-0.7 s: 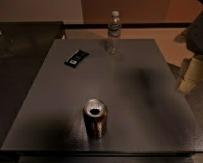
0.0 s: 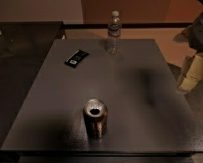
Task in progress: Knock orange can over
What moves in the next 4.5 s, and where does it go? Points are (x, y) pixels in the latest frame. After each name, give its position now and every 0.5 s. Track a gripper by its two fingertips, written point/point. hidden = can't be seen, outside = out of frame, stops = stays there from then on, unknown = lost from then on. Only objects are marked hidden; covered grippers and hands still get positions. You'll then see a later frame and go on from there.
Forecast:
robot gripper: (174, 39)/(181, 92) (174, 39)/(183, 92) (173, 38)/(186, 91) (174, 38)/(187, 92) (178, 37)/(184, 95) (176, 37)/(185, 96) (175, 37)/(185, 96) (161, 39)/(176, 96) (111, 43)/(140, 88) (74, 47)/(113, 79)

